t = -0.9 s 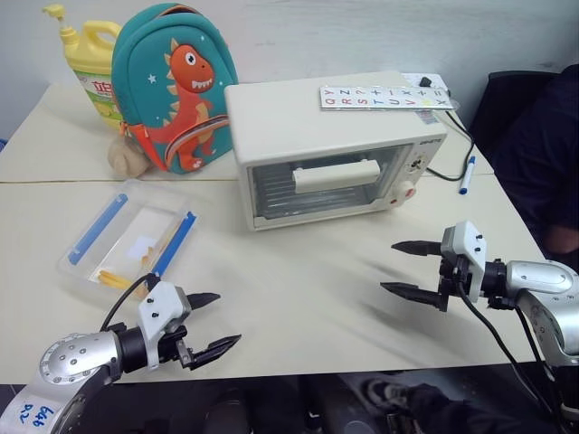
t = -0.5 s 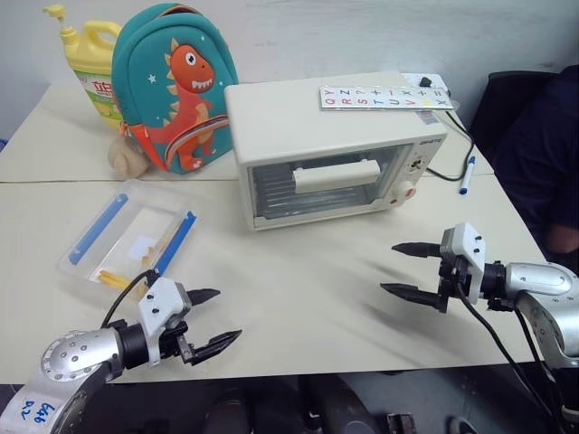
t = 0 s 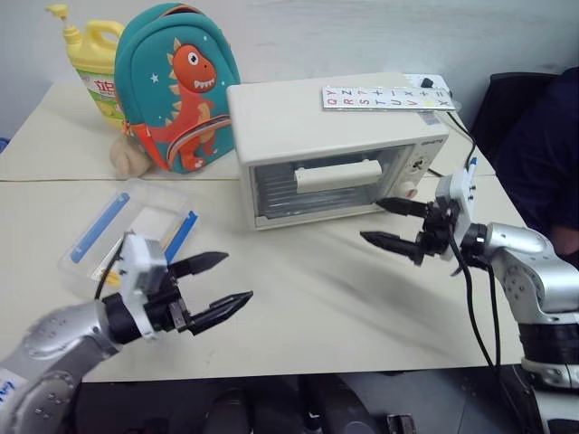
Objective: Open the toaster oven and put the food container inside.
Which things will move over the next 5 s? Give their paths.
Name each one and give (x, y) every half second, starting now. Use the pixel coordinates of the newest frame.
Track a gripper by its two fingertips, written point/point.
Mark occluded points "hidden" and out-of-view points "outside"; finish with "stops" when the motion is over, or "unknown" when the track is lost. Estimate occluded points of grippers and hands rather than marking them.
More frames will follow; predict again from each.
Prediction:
clear plastic food container with blue clips: (132, 239) (132, 239) (132, 239) (132, 239) (132, 239) (132, 239) (132, 239) (132, 239) (132, 246) (133, 254) (168, 269)
glass oven door with white handle: (327, 184) (330, 189) (331, 208) (334, 226) (336, 250) (336, 261) stops
white toaster oven: (331, 148) (331, 148) (331, 148) (338, 150) (345, 151) (345, 151) (349, 153) stops
left gripper: (229, 254)/(253, 293) (226, 222)/(252, 262) (255, 179)/(266, 203) (281, 216)/(282, 220) (272, 255)/(272, 258) (256, 278)/(257, 281) (115, 288)/(157, 298) (100, 260)/(105, 266) (98, 263)/(103, 268) (95, 266)/(100, 271) (128, 257)/(131, 261)
right gripper: (375, 202)/(359, 232) (360, 184)/(346, 217) (366, 215)/(349, 252) (365, 235)/(348, 273) (406, 265)/(395, 305) (368, 216)/(368, 266) (329, 210)/(340, 256) (320, 207)/(332, 253) (326, 207)/(335, 254) (332, 208)/(337, 254) (362, 210)/(358, 251)

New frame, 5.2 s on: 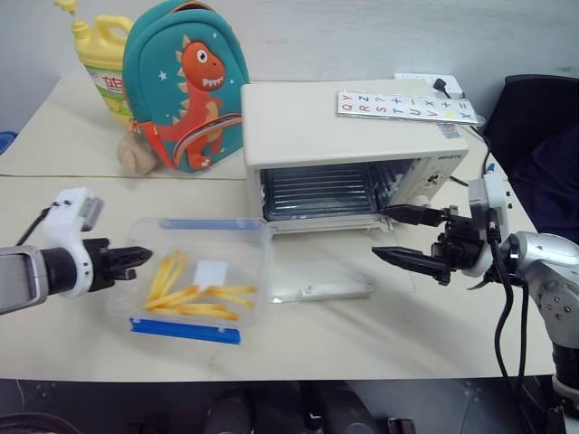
clear plastic food container with blue clips: (191, 277) (294, 269) (323, 260) (323, 259) (324, 257) (327, 244) (340, 204) (336, 188) (338, 179) (330, 184) (325, 182)
glass oven door with white handle: (336, 261) (336, 261) (336, 261) (336, 261) (336, 261) (336, 261) (336, 261) (336, 261) (336, 261) (336, 261) (335, 241)
left gripper: (150, 250)/(152, 254) (244, 237)/(246, 241) (276, 218)/(278, 222) (259, 198)/(260, 204) (241, 256)/(240, 265) (268, 288)/(268, 292) (299, 244)/(299, 247) (298, 236)/(298, 240) (307, 216)/(307, 220) (264, 232)/(262, 255) (208, 215)/(207, 265)
right gripper: (380, 211)/(372, 250) (421, 216)/(403, 256) (432, 211)/(408, 247) (430, 227)/(410, 255) (389, 288)/(388, 292) (358, 284)/(357, 287) (359, 243)/(358, 246) (354, 225)/(354, 229) (361, 215)/(360, 219) (396, 240)/(395, 243) (421, 238)/(420, 242)

